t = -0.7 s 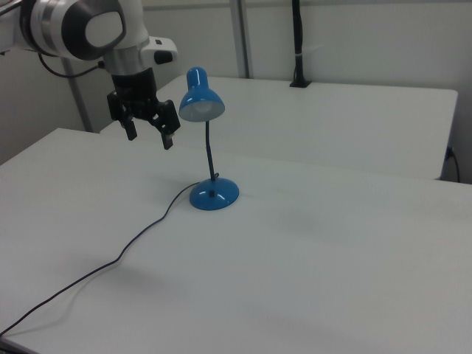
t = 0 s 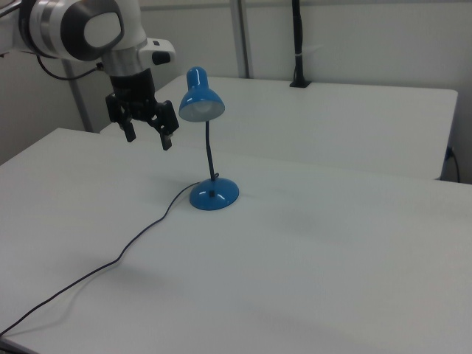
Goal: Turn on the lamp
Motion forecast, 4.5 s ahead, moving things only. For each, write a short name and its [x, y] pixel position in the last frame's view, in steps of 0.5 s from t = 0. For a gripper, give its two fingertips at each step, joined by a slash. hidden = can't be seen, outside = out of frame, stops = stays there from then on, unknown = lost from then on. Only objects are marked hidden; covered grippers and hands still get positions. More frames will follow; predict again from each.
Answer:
gripper: [168, 148]/[135, 141] [168, 147]/[136, 141] [171, 146]/[136, 142] [190, 156]/[150, 159] [209, 182]/[197, 182] [212, 190]/[212, 190] [212, 185]/[211, 185] [210, 189]/[210, 189] [213, 188]/[212, 188] [195, 197]/[192, 196]

